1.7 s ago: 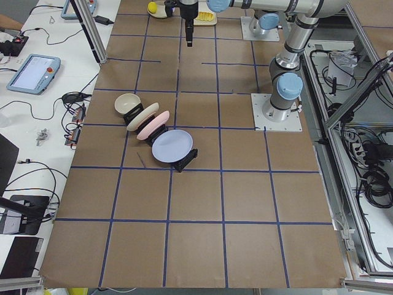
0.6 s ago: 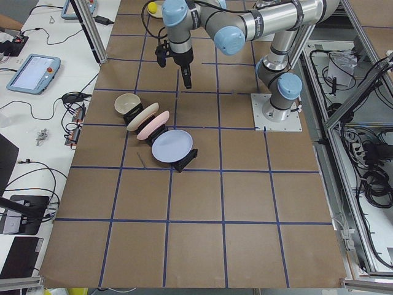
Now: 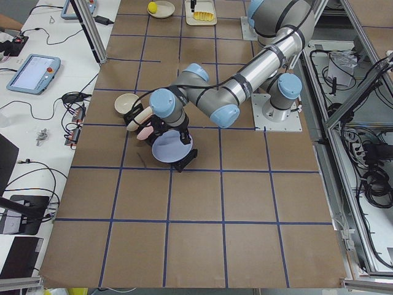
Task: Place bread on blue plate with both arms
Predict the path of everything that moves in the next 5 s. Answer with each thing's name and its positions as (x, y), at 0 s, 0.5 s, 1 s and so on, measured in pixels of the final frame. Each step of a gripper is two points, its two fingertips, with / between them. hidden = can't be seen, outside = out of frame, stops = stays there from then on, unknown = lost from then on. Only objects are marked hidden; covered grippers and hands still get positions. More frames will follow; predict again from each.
blue plate: (172, 146) (172, 146) (172, 146) (172, 146) (172, 146) hidden hidden (188, 91) (191, 63) (183, 58) (176, 53)
yellow ridged bread: (203, 17) (203, 17) (203, 15) (203, 9) (203, 3) hidden hidden hidden hidden hidden hidden
right gripper: (187, 144)/(189, 141) (170, 162)/(173, 158) (159, 173)/(162, 169) (160, 169)/(163, 166) (161, 165)/(163, 163) (165, 154)/(166, 152) (171, 133)/(172, 131) (179, 104)/(180, 101) (182, 71)/(182, 69) (175, 66)/(175, 63) (167, 60)/(167, 58)
left gripper: (193, 12)/(193, 9) (197, 17)/(197, 14) (201, 19)/(201, 15) (202, 13)/(202, 9) (203, 7)/(203, 3) outside outside outside outside outside outside

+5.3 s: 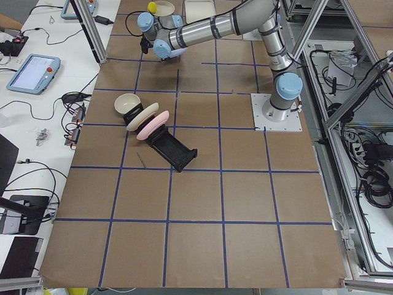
yellow ridged bread: hidden hidden hidden hidden (176, 39) (173, 46) (171, 52) (170, 57) (170, 62) stops
right gripper: (163, 57)/(163, 55) (165, 59)/(164, 56) (166, 61)/(166, 57) (178, 54)/(178, 50) (187, 47)/(187, 44) stops
left gripper: outside outside outside outside (176, 43)/(176, 39) (173, 50)/(173, 46) (172, 55)/(172, 50) (173, 55)/(173, 50) (174, 56)/(174, 50) outside outside

